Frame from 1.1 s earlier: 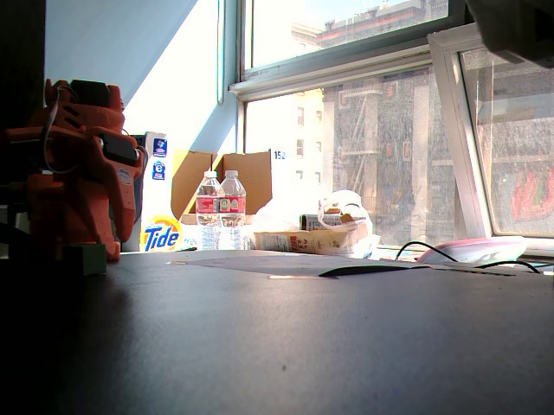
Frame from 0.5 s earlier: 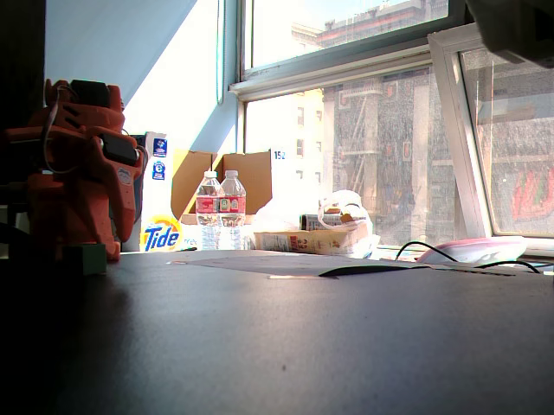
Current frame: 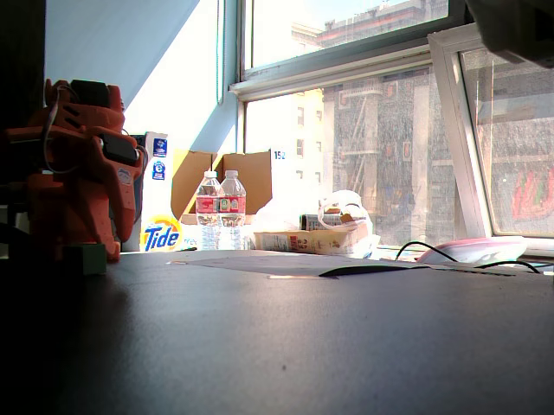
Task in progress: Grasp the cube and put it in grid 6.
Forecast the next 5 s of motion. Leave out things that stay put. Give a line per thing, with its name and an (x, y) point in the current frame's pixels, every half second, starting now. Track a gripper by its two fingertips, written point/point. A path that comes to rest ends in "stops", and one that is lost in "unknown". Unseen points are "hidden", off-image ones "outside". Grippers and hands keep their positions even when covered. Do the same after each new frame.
dark green cube: (85, 259) (85, 259) (85, 259) (85, 259) (85, 259) (85, 259) (76, 260) (68, 247) (112, 216) (187, 207) (212, 226)
orange robot gripper: (113, 254)/(124, 241) (113, 254)/(124, 241) (103, 251)/(112, 244) (99, 233)/(106, 226) (68, 210)/(96, 200) (52, 234)/(110, 217) (54, 261)/(106, 252) (55, 256)/(90, 257) (100, 228)/(135, 228) (177, 220)/(211, 217) (199, 238)/(238, 233)

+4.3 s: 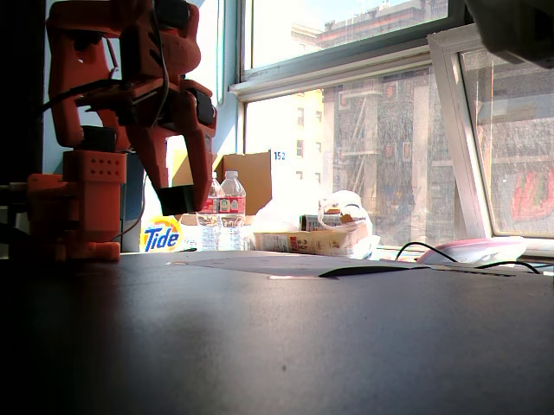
dark green cube: (177, 200) (202, 219) (227, 238) (252, 257) stops
orange robot gripper: (169, 213)/(200, 210) (190, 231)/(227, 226) (212, 248)/(255, 242) (233, 266)/(282, 259) (216, 193)/(274, 166) (132, 210)/(152, 194) (101, 224)/(102, 216) (108, 227)/(110, 219) (109, 232)/(112, 225) (111, 238)/(113, 231) (112, 239)/(113, 232)

